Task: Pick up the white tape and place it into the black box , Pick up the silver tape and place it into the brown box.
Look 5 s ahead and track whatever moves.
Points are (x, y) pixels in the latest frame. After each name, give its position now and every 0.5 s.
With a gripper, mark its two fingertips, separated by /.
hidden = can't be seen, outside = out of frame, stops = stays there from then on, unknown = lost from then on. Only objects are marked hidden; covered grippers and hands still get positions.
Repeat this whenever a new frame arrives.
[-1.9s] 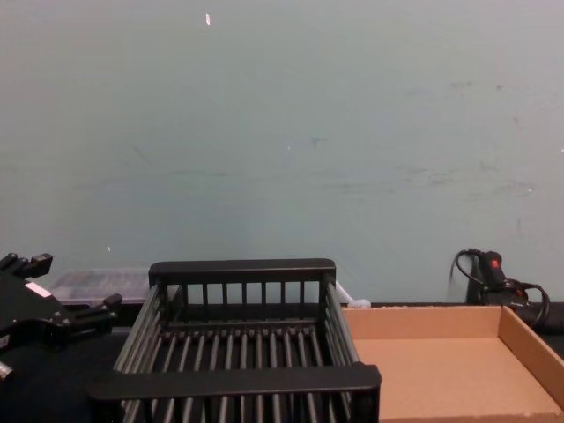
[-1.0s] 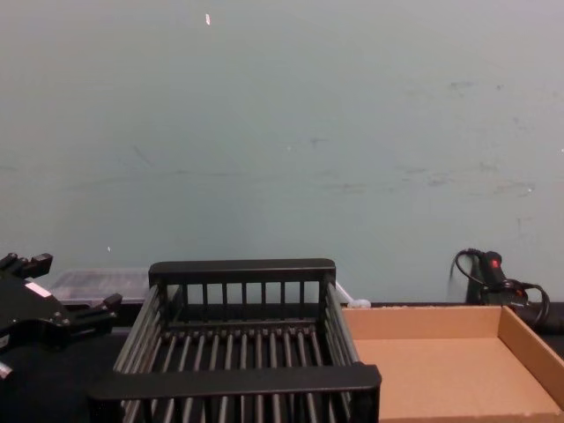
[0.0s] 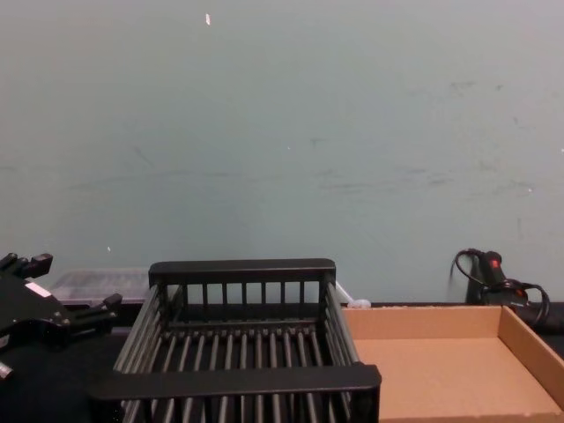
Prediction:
white tape roll: hidden hidden hidden hidden (555, 421) (538, 391) (491, 350) (428, 321) (367, 304) (329, 297) (302, 295)
right gripper: outside outside outside outside outside (561, 366)/(562, 357) (512, 329)/(517, 319) (447, 297)/(454, 288) (388, 280)/(395, 271) (350, 273)/(358, 264) (323, 270)/(331, 261)

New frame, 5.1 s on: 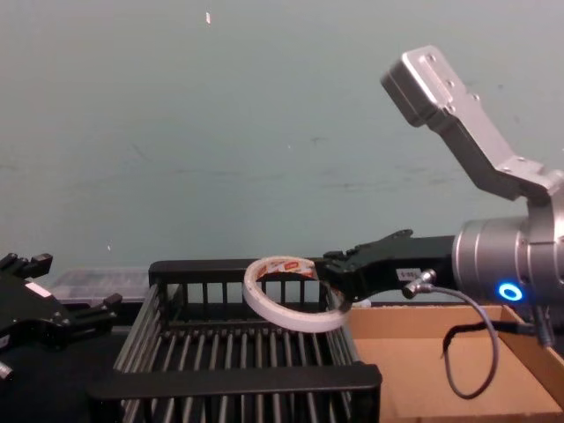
white tape roll: (297, 294) (295, 291) (277, 369) (274, 389) stops
right gripper: (317, 270)/(325, 261) (316, 267)/(323, 258) (307, 272)/(331, 253) (298, 278)/(341, 248) (298, 278)/(351, 241) (313, 267)/(369, 230) (371, 282)/(427, 241) (430, 352)/(484, 301) (452, 418)/(506, 377) (445, 421)/(499, 404) outside

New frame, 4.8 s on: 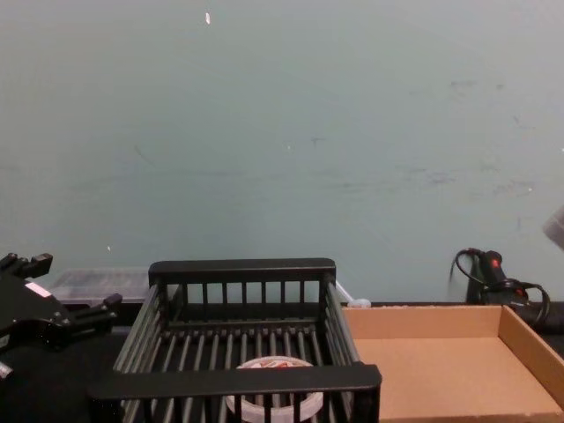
silver tape roll: hidden hidden hidden hidden hidden hidden hidden hidden (470, 402) (477, 366) (475, 351)
right gripper: outside outside outside outside outside outside outside outside (470, 382)/(485, 370) (478, 346)/(493, 337) (478, 333)/(493, 325)

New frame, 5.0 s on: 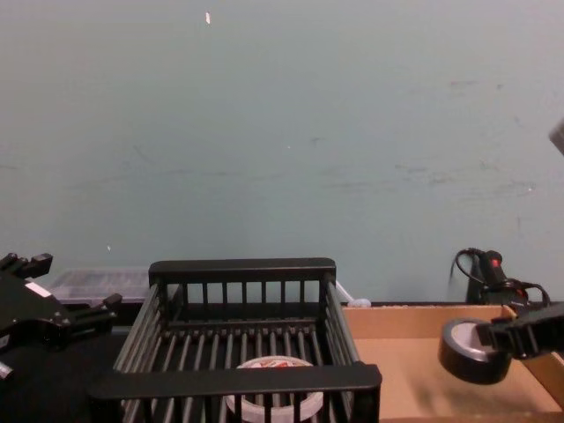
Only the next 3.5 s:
silver tape roll: (475, 351) (474, 345) (474, 367) (474, 389) stops
right gripper: (478, 333)/(493, 325) (478, 329)/(493, 321) (468, 333)/(501, 318) (458, 337)/(510, 315) (478, 303)/(539, 274) (514, 305)/(561, 274) (548, 336)/(562, 308) (555, 341)/(562, 313)

